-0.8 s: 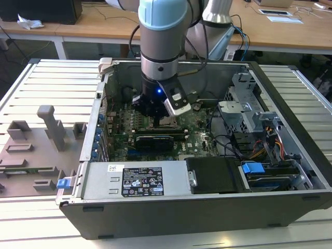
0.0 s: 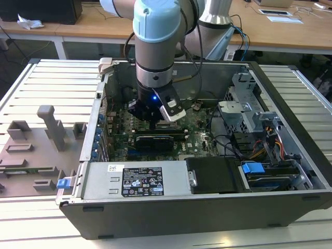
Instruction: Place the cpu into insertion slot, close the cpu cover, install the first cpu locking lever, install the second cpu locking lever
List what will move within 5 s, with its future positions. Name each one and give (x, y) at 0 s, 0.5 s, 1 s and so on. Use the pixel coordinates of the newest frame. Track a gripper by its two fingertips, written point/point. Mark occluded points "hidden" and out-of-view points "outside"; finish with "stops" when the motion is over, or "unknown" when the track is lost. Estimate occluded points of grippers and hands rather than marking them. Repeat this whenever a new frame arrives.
gripper: (153, 127)/(152, 127) (150, 128)/(150, 128) (148, 127)/(148, 127) (147, 128)/(147, 128) (147, 128)/(147, 128) (148, 126)/(148, 126) (158, 126)/(157, 126) (162, 124)/(162, 124) (163, 125)/(163, 125) (163, 124)/(163, 124) (163, 121)/(163, 121)

